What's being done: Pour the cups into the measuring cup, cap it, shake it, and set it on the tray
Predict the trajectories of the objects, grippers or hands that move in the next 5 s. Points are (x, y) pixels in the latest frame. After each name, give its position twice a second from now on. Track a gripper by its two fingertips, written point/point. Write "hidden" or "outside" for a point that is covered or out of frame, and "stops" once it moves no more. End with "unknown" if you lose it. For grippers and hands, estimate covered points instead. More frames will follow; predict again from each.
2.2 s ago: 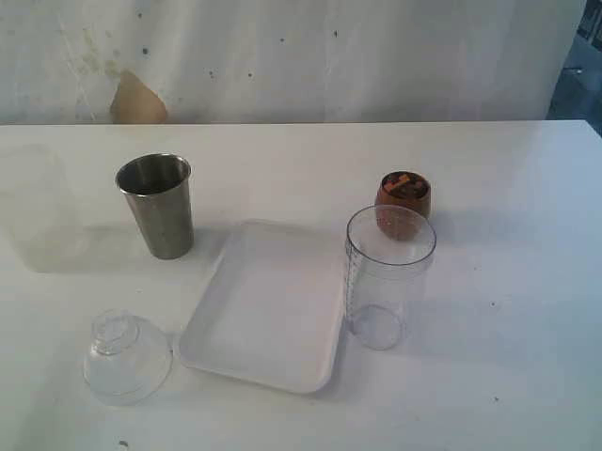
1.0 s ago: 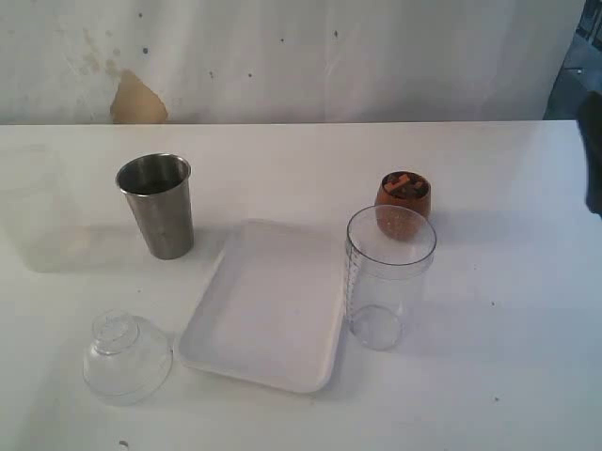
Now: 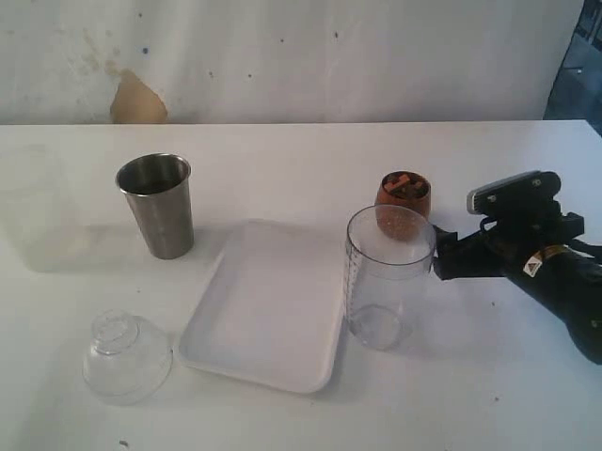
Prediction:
brown wooden cup: (403, 205) (402, 201) (401, 197) (401, 193) (402, 187) (407, 155) (416, 106) (429, 64) (450, 33) (470, 111) (449, 133)
brown blocks and gold coins: (404, 190) (403, 185) (402, 180) (401, 176) (401, 171) (406, 139) (414, 89) (427, 46) (448, 13) (464, 93) (442, 122)
robot's right gripper: (436, 228)/(507, 204) (405, 219)/(467, 193) (388, 207)/(446, 190) (377, 195)/(432, 177) (377, 185)/(423, 169) (372, 189)/(414, 175) (376, 152)/(421, 132) (392, 61)/(446, 28) (394, 49)/(451, 4) (425, 133)/(474, 82) (410, 163)/(447, 104)

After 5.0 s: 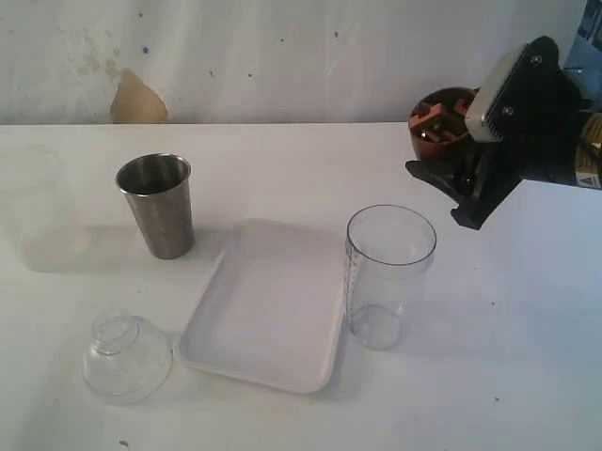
brown wooden cup: (449, 133) (444, 137) (439, 142) (434, 146) (431, 149) (428, 153) (426, 154) (427, 150) (426, 150) (423, 150) (421, 151)
brown blocks and gold coins: (442, 122) (437, 130) (432, 138) (427, 145) (424, 149) (420, 153) (417, 156) (415, 156) (414, 157) (407, 180) (392, 263)
robot's right gripper: (410, 163)/(447, 104) (409, 168)/(436, 100) (409, 177)/(426, 104) (405, 181)/(418, 106) (406, 181)/(418, 106) (393, 180)/(406, 102) (402, 187)/(405, 112) (404, 182)/(401, 108) (399, 181)/(397, 106) (401, 178)/(391, 106) (404, 174)/(385, 110)

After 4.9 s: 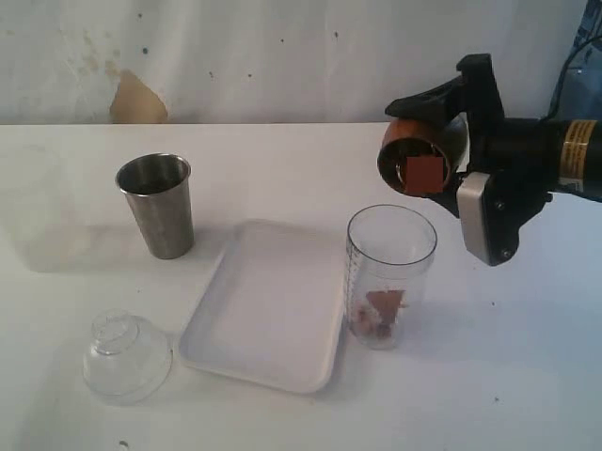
brown wooden cup: (422, 150) (416, 152) (412, 158) (408, 156) (404, 148) (403, 147) (405, 145) (475, 28) (474, 83) (415, 170) (399, 198)
brown blocks and gold coins: (394, 256) (386, 289) (380, 306) (378, 314) stops
robot's right gripper: (403, 175)/(386, 109) (395, 168)/(372, 113) (394, 176)/(370, 125) (383, 168)/(359, 123) (385, 162)/(358, 129) (383, 160)/(356, 130) (378, 171)/(369, 102) (418, 37)/outside (428, 102)/(481, 80) (379, 177)/(417, 157) (369, 216)/(402, 195)

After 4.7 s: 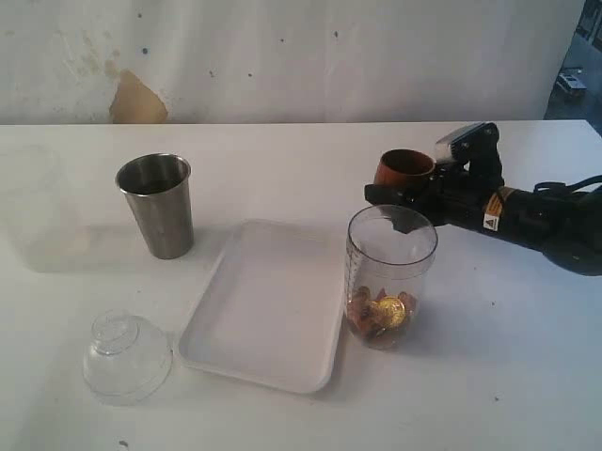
brown wooden cup: (403, 182) (397, 209) (391, 216) stops
robot's right gripper: (371, 190)/(407, 170) (369, 218)/(402, 195) (363, 218)/(404, 191) (364, 200)/(406, 171) (373, 121)/(413, 99) outside outside outside outside outside outside

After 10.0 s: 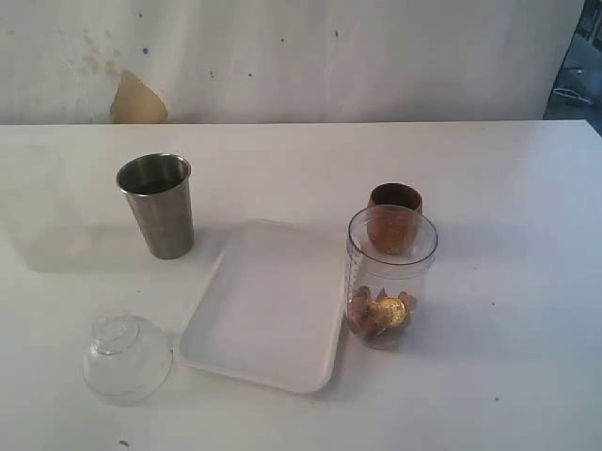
stainless steel cup: (158, 205) (158, 205) (158, 205) (158, 205) (158, 205) (158, 205) (157, 203) (156, 200) (194, 169) (231, 147) (252, 149)
robot's left gripper: outside outside outside/(14, 245) (32, 216)/(105, 241) (108, 211)/(169, 238) (130, 196)/(186, 223) (142, 178)/(195, 204) (154, 184)/(196, 206) (160, 173)/(197, 192) (242, 137)/(280, 164) (269, 133)/(307, 168)

